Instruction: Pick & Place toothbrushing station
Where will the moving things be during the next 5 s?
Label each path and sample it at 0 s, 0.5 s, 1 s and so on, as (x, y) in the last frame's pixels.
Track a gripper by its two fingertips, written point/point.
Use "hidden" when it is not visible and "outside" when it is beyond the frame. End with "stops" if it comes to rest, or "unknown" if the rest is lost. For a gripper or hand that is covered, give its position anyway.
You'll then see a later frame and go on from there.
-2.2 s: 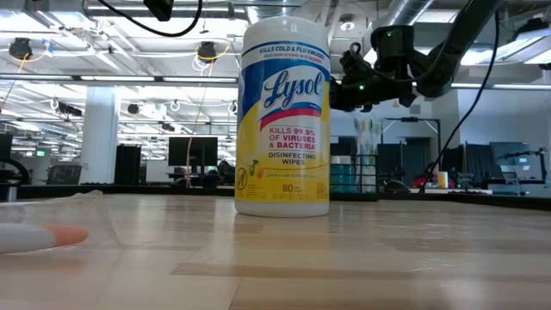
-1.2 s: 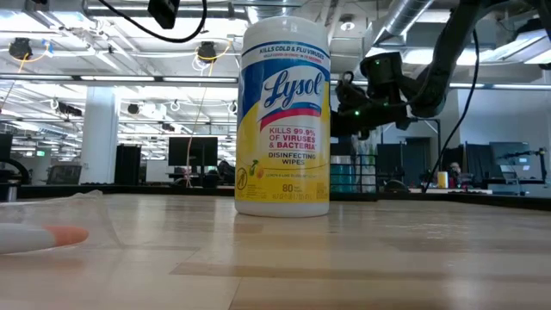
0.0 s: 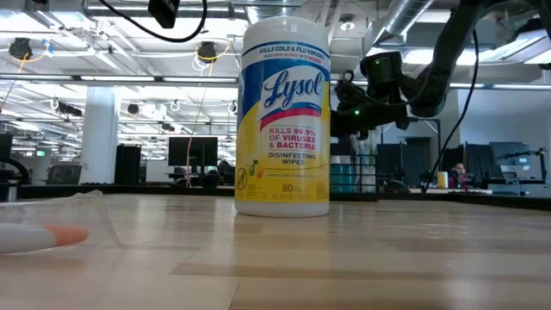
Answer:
robot's right gripper: (310, 130)/(313, 131) (315, 111)/(318, 112) (315, 132)/(318, 133) (315, 132)/(325, 134) (324, 111)/(333, 114) (327, 83)/(334, 87) (321, 71)/(325, 77) (321, 69)/(324, 73) (322, 72)/(325, 76) stops

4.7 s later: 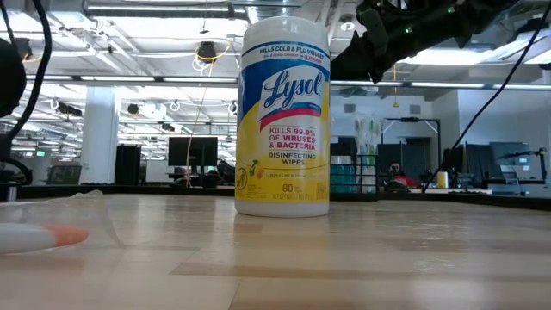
wrapped white and orange toothbrush: (39, 234) (38, 232) (47, 205) (81, 80) hidden hidden hidden hidden hidden hidden hidden
robot's right gripper: (323, 73)/(325, 77) (324, 76)/(326, 80) (324, 76)/(326, 80) (321, 62)/(322, 66) (320, 17)/(319, 22) outside outside outside outside outside outside

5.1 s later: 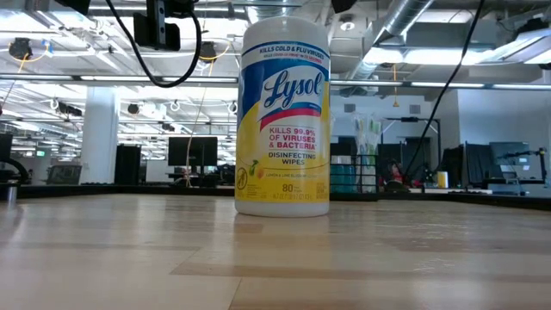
wrapped white and orange toothbrush: hidden hidden hidden hidden hidden hidden (316, 9) (335, 17) (349, 34) (350, 53) (342, 74)
robot's right gripper: outside outside outside outside outside outside outside outside (330, 1)/(330, 1) (336, 42)/(336, 42) (328, 59)/(328, 59)

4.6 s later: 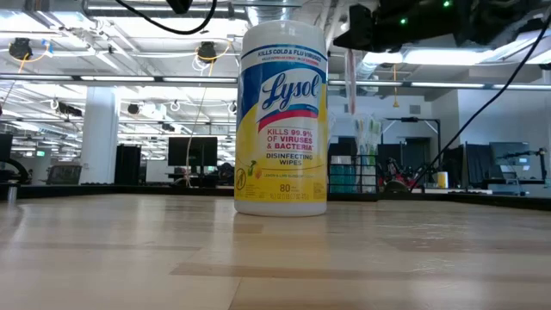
wrapped white and orange toothbrush: (350, 57) (340, 78) (331, 95) (328, 102) hidden hidden hidden hidden hidden hidden (325, 150)
robot's right gripper: (335, 43)/(335, 43) (326, 63)/(326, 63) (323, 83)/(323, 83) (317, 93)/(317, 93) (317, 108)/(317, 108) (315, 121)/(315, 121) (314, 131)/(315, 131) (314, 134)/(315, 134) (314, 134)/(315, 134) (311, 135)/(318, 137) (311, 122)/(321, 125)

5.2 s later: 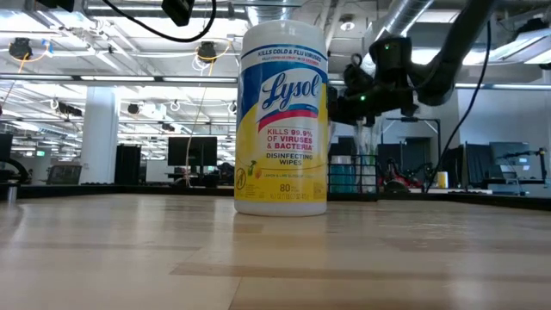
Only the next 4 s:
robot's left gripper: outside outside outside outside outside (151, 36)/(151, 35) (153, 46)/(152, 45) (154, 52)/(154, 52) (154, 50)/(154, 50)
robot's right gripper: (314, 115)/(322, 118) (317, 76)/(325, 81) (329, 18)/(331, 28) outside/(342, 0) outside (419, 5)/(415, 15) (452, 23)/(444, 32) (495, 10)/(475, 22) outside/(471, 7)

